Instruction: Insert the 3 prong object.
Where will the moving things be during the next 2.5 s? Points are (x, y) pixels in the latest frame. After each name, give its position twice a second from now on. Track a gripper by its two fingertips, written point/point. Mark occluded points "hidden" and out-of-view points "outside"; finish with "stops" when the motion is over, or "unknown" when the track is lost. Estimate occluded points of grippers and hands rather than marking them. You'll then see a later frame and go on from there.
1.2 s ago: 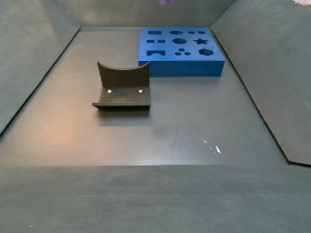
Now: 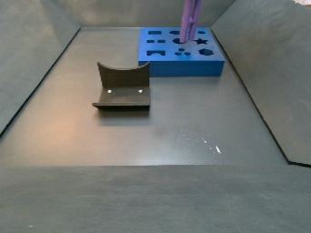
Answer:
purple three-prong peg: (191, 11) (187, 18) (186, 21) (187, 22) (189, 25) (191, 28)
robot gripper: outside outside (178, 5)/(201, 7) (179, 7)/(202, 9) (182, 12)/(204, 14) (184, 17)/(206, 19)

